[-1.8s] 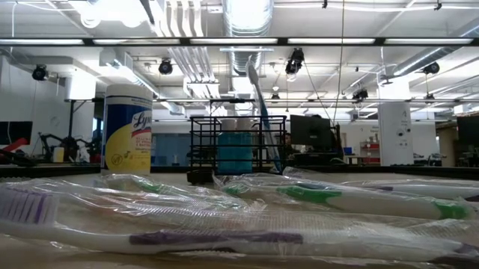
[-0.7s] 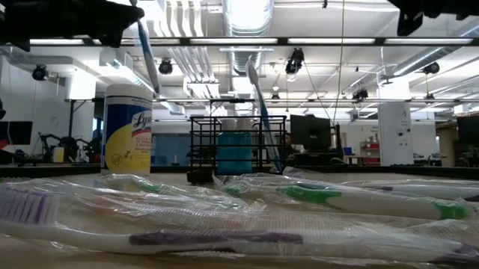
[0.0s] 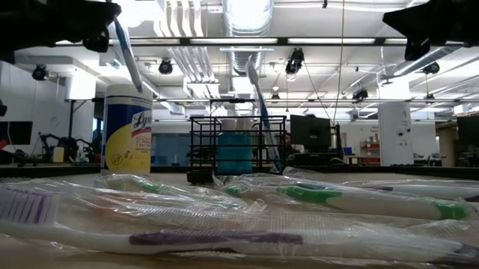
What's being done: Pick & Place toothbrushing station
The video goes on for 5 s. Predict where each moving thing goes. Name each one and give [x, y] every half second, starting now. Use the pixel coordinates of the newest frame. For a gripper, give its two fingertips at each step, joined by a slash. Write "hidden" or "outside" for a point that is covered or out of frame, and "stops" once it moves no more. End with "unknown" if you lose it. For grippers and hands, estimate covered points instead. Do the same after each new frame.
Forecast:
blue and white wrapped toothbrush: [124, 40] [134, 19] [159, 25] [196, 66] [209, 98] [212, 118] [213, 122] stops
robot's left gripper: [120, 13]/[119, 13] [116, 4]/[115, 3] outside [196, 33]/[195, 32] [211, 68]/[211, 67] [217, 93]/[217, 93] [215, 76]/[212, 75] [200, 24]/[193, 17] outside [121, 41]/[121, 41] [122, 60]/[122, 60]
robot's right gripper: [383, 18]/[383, 18] [383, 18]/[383, 18] [385, 10]/[385, 10] [385, 10]/[385, 10] [385, 10]/[385, 11] [385, 11]/[385, 11] [385, 11]/[385, 11] [385, 11]/[385, 11] [382, 15]/[382, 15] [373, 28]/[373, 28] [365, 29]/[365, 30]

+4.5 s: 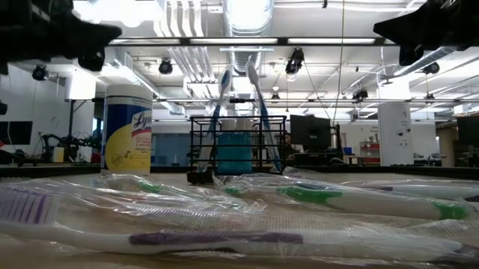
purple and white wrapped toothbrush: [413, 190] [413, 190] [413, 190] [413, 190] [394, 190] [377, 190] [359, 153] [309, 32] [267, 3] [239, 3] [235, 4]
robot's left gripper: [121, 41]/[121, 41] [122, 60]/[122, 60] [122, 57]/[122, 57] [122, 64]/[121, 63] [121, 69]/[121, 68] [121, 70]/[121, 69] [120, 66]/[120, 66] [125, 43]/[124, 43] outside outside outside
robot's right gripper: [373, 28]/[373, 28] [365, 29]/[365, 30] [349, 61]/[349, 61] [336, 132]/[334, 136] [350, 185]/[347, 190] [365, 212]/[360, 210] [349, 166]/[349, 166] [282, 9]/[282, 10] outside outside outside

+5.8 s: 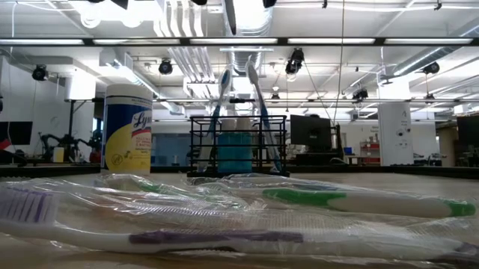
purple and white wrapped toothbrush: [230, 4] [230, 4] [229, 4] hidden hidden [101, 7] [105, 36] [110, 56] [111, 61] [117, 4] [177, 16]
robot's left gripper: outside outside outside outside outside outside [108, 12]/[107, 11] [114, 44]/[113, 43] [113, 41]/[112, 41] outside outside
robot's right gripper: outside outside outside outside outside outside outside [384, 9]/[384, 9] [385, 17]/[385, 17] stops

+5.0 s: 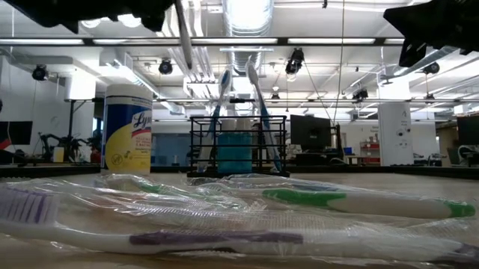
purple and white wrapped toothbrush: [181, 16] [199, 51] [207, 83] [210, 108] [211, 117] [207, 114] [203, 119] stops
robot's left gripper: outside [210, 27]/[210, 26] [217, 61]/[216, 61] [223, 89]/[223, 89] [225, 102]/[225, 101] [216, 75]/[213, 69] [166, 3]/outside [101, 1]/[100, 1] [115, 48]/[114, 48] [117, 55]/[117, 55] [116, 55]/[115, 54]
robot's right gripper: [385, 13]/[385, 13] [385, 13]/[385, 13] [385, 13]/[385, 13] [385, 13]/[385, 13] [385, 13]/[385, 13] [385, 13]/[385, 13] [385, 13]/[385, 13] [377, 24]/[377, 24] [354, 11]/[353, 11] [309, 51]/[309, 51] [291, 108]/[290, 118]

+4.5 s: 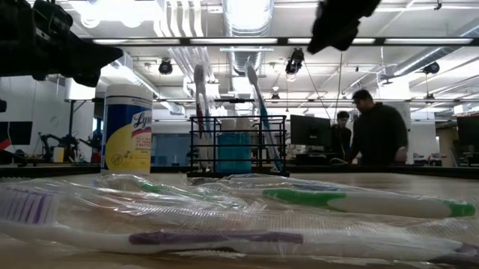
blue and white wrapped toothbrush: [319, 188] [319, 188] [319, 188] [322, 188] [334, 167] [342, 102] [309, 8] [287, 13] [269, 6] [251, 8] [240, 11]
robot's left gripper: [117, 55]/[117, 55] [116, 55]/[115, 54] [115, 56]/[115, 56] [115, 57]/[115, 56] [115, 57]/[114, 57] [114, 54]/[114, 53] [113, 35]/[113, 34] [149, 19]/[147, 16] outside outside outside
robot's right gripper: [309, 51]/[309, 51] [291, 108]/[290, 118] [287, 154]/[293, 162] [300, 207]/[302, 201] [303, 190]/[303, 190] [266, 57]/[266, 59] outside outside outside outside outside

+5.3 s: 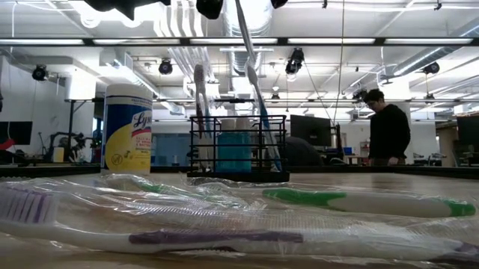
blue and white wrapped toothbrush: [239, 10] [238, 7] [234, 3] hidden [196, 4] [239, 25] [278, 57] [284, 71] [283, 80] [282, 90] [282, 98]
robot's left gripper: outside outside outside outside outside outside [286, 27]/[286, 27] [281, 19]/[281, 19] [285, 46]/[285, 46] [287, 59]/[288, 59] [288, 72]/[291, 71]
robot's right gripper: outside outside outside outside outside [353, 16]/[353, 16] [370, 38]/[370, 38] [373, 35]/[373, 35] stops

